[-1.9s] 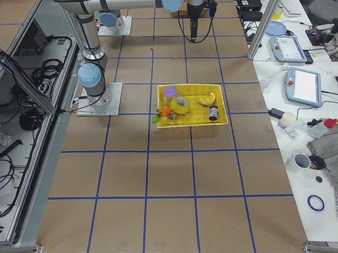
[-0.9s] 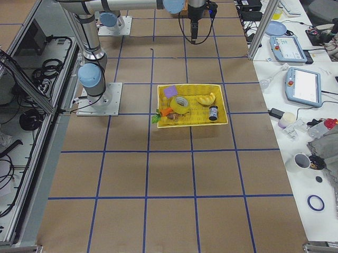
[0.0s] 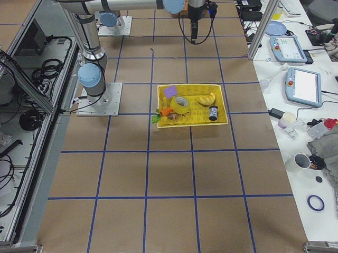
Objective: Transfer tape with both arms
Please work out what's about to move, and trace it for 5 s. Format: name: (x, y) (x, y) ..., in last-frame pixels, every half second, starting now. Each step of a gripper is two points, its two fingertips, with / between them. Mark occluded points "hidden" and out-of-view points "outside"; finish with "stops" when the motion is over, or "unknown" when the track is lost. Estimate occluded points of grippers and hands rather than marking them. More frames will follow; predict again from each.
yellow tape roll: (180, 105) (180, 105) (180, 105) (180, 105) (180, 105) (180, 105) (180, 105) (180, 104) (180, 104) (188, 88) (194, 73)
robot's right gripper: (193, 33)/(193, 44) (193, 33)/(193, 44) (193, 34)/(193, 44) (193, 34)/(193, 44) (194, 41)/(196, 51) (192, 75)/(194, 87) (184, 99)/(185, 111) (181, 104)/(182, 114) (182, 108)/(182, 111) (191, 102)/(191, 105) (200, 74)/(201, 77)

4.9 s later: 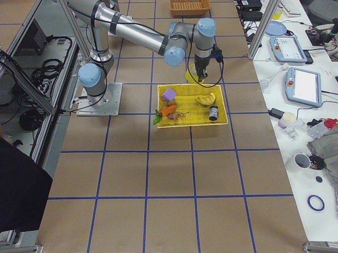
yellow tape roll: (194, 75) (194, 65) (193, 55) (191, 55) stops
robot's left gripper: outside outside outside outside outside outside outside (176, 8)/(177, 13) (176, 23)/(177, 29) (179, 33)/(181, 39) (185, 38)/(186, 44)
robot's right gripper: (198, 80)/(199, 82) (203, 58)/(204, 61) (197, 54)/(198, 57) (193, 58)/(193, 60) (192, 56)/(194, 61) (194, 45)/(197, 54) (191, 37)/(192, 47) (186, 32)/(186, 42) stops

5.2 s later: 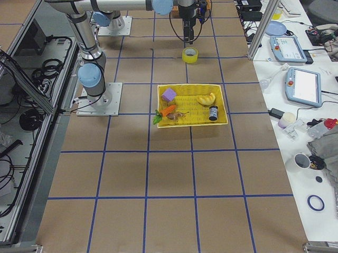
yellow tape roll: (190, 55) (190, 55) (190, 55) (188, 52) (191, 43) hidden hidden hidden hidden hidden hidden
robot's left gripper: (189, 38)/(190, 44) (191, 43)/(192, 49) (186, 47)/(188, 53) (186, 48)/(187, 51) (187, 43)/(188, 44) (191, 19)/(191, 20) outside outside (183, 1)/(183, 2) outside/(186, 2) outside

